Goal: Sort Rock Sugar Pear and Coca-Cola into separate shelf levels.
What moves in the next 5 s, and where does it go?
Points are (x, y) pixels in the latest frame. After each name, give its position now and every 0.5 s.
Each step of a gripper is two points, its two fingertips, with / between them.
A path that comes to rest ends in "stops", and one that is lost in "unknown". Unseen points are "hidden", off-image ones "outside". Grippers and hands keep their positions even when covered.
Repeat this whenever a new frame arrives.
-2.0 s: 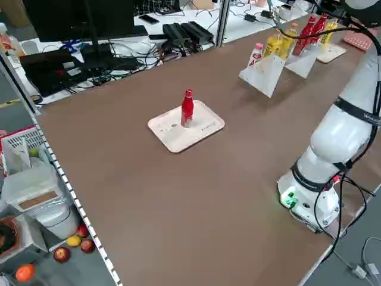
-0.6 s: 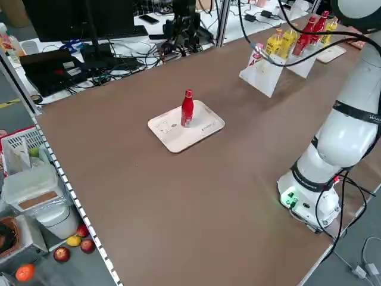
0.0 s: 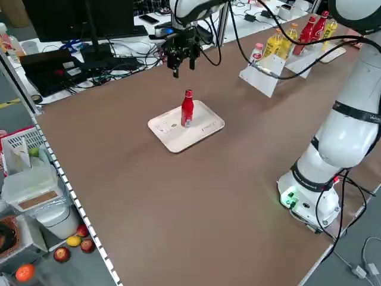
red Coca-Cola bottle: (188, 110) (188, 110) (188, 110) (188, 110) (207, 77) (226, 45) (245, 28) (263, 33) (282, 38) (286, 39) (287, 40)
black robot gripper: (176, 77)/(192, 69) (179, 84)/(192, 78) (182, 91)/(193, 86) (185, 97)/(193, 95) (207, 62)/(214, 60) (229, 27)/(235, 26) (249, 8)/(256, 7) (268, 14)/(274, 13) (286, 20)/(292, 20) (291, 22)/(297, 22) (292, 23)/(298, 23)

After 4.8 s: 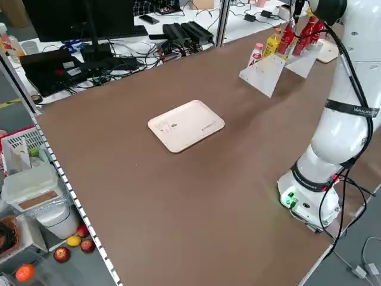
black robot gripper: (292, 23)/(298, 22) (293, 24)/(299, 24) (295, 26)/(301, 26) (295, 28)/(301, 27) (294, 30)/(300, 29) (294, 30)/(301, 29) (280, 26)/(289, 24) (257, 21)/(266, 17) (234, 15)/(244, 10) outside outside

